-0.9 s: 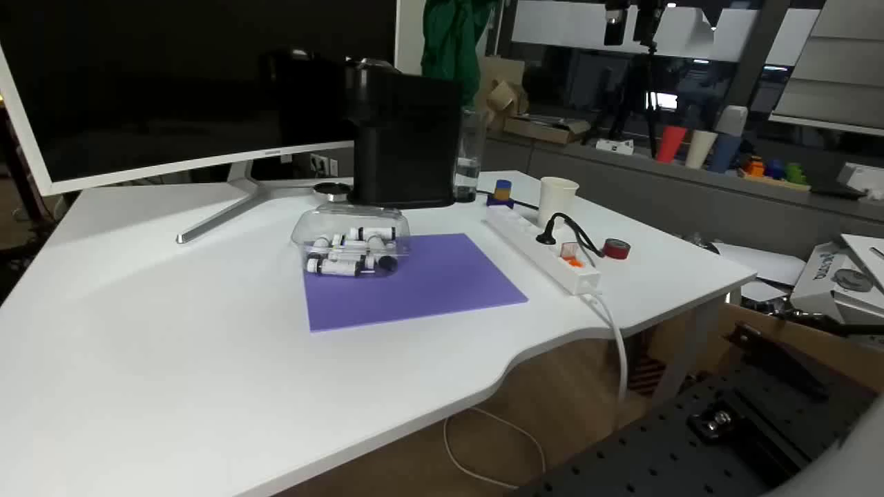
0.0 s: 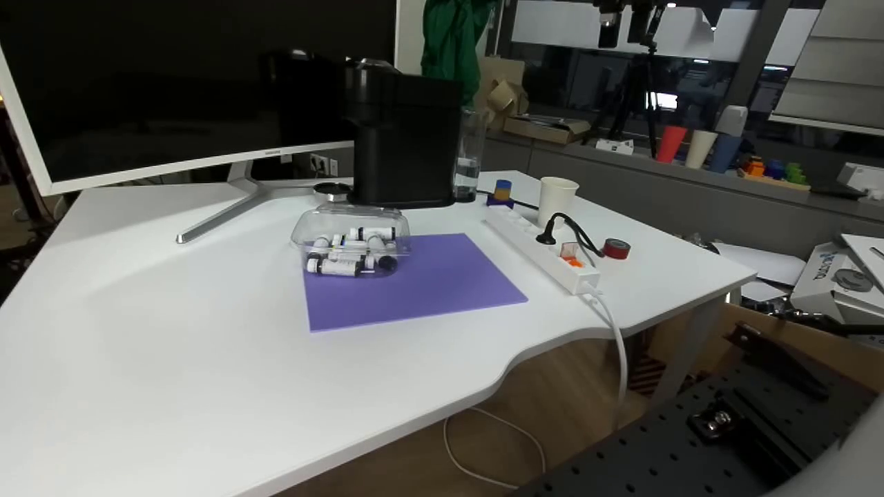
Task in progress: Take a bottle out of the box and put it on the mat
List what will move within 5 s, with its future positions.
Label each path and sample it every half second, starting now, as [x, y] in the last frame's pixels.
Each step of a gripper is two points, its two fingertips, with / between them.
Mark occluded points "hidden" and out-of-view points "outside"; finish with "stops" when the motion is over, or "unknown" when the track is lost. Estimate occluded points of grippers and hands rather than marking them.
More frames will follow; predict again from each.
gripper: [633, 41]/[608, 47] [541, 104]/[512, 117] [472, 182]/[430, 196] [445, 208]/[400, 221] [437, 206]/[388, 217] [412, 218]/[360, 225] [390, 233]/[339, 237] [376, 239]/[342, 242] [375, 230]/[369, 230] [393, 200]/[392, 200] [390, 207]/[375, 208]

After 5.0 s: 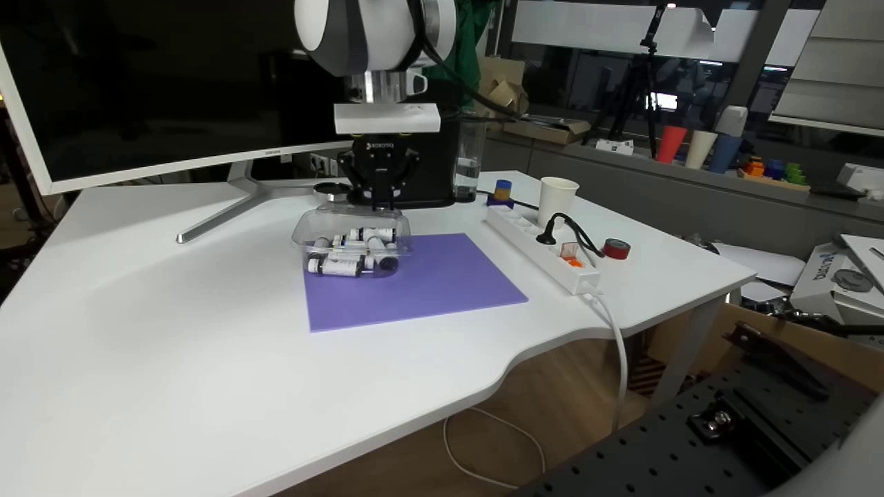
small white bottle with black cap: [380, 253] [380, 253] [380, 253] [380, 253] [378, 253] [376, 253] [397, 241] [423, 226] [449, 211] [458, 246] [460, 258]
gripper: [390, 207]/[375, 208] [386, 217]/[343, 220] [404, 230]/[351, 234] [399, 239]/[345, 242] [392, 242]/[339, 245] [388, 255]/[355, 257] [379, 243]/[364, 244] [410, 194]/[396, 195] [455, 214]/[442, 216] [466, 247]/[451, 249] [486, 240]/[445, 246]

